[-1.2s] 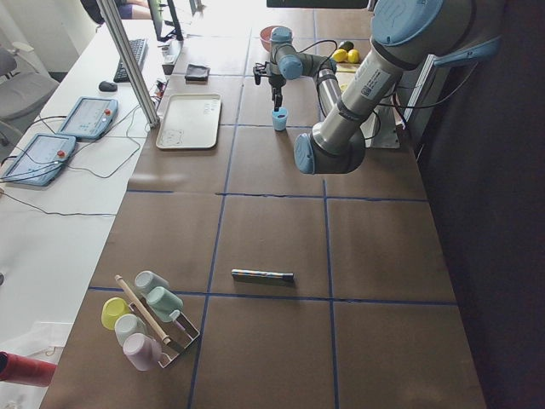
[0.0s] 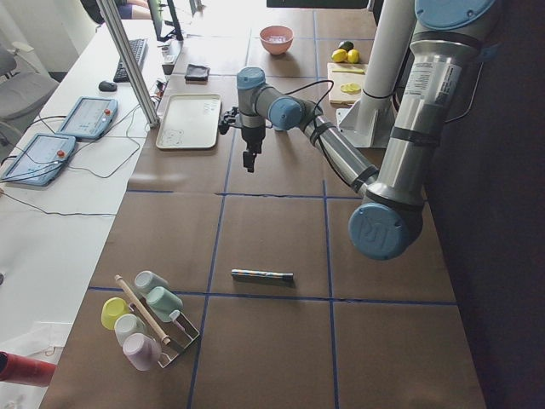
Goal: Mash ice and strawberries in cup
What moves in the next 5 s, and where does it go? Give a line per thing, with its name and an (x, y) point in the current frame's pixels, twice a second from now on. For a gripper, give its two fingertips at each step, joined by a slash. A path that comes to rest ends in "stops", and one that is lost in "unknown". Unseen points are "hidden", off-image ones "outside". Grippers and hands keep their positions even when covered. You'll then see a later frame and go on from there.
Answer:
metal muddler with black tip: (263, 275) (263, 275) (263, 275) (263, 275) (263, 275) (263, 275) (263, 275) (262, 274) (256, 263) (239, 227) (236, 177)
robot's left gripper: (252, 171)/(259, 153) (242, 224)/(252, 200) (240, 267)/(247, 240) (238, 285)/(243, 259) (244, 289)/(250, 264) (248, 288)/(254, 264) (248, 287)/(254, 264) (249, 280)/(251, 271) (245, 270)/(247, 263) (227, 225)/(231, 219) (213, 173)/(218, 168)

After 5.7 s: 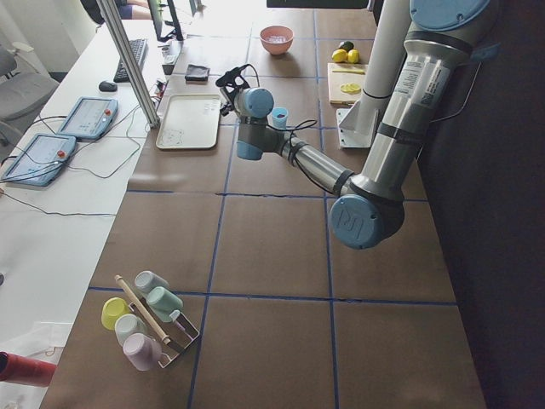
metal muddler with black tip: (236, 108) (251, 99) (266, 90) (281, 81) (280, 88) (279, 96) (276, 95) (271, 82) (265, 80) (254, 106) (243, 132)
robot's left gripper: (226, 106)/(232, 102) (263, 84)/(269, 81) (276, 75)/(282, 73) (276, 69)/(282, 68) (274, 79)/(280, 77) (272, 89)/(278, 88) (271, 86)/(277, 84) (265, 71)/(271, 70) (260, 61)/(266, 60) (245, 83)/(250, 82) (233, 117)/(239, 118)

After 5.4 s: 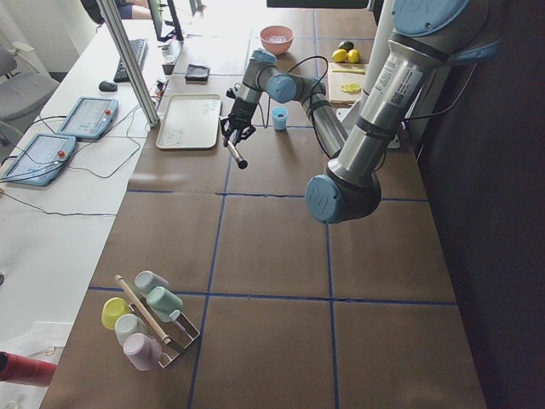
metal muddler with black tip: (234, 152) (239, 181) (243, 210) (249, 237) (256, 256) (259, 261) (261, 266) (264, 271) stops
robot's left gripper: (225, 148)/(231, 149) (210, 190)/(218, 189) (216, 227)/(222, 223) (233, 241)/(236, 234) (241, 265)/(242, 258) (246, 275)/(248, 268) (250, 274)/(251, 266) (247, 274)/(251, 254) (242, 263)/(250, 240) (239, 289)/(244, 259) (245, 301)/(248, 268)

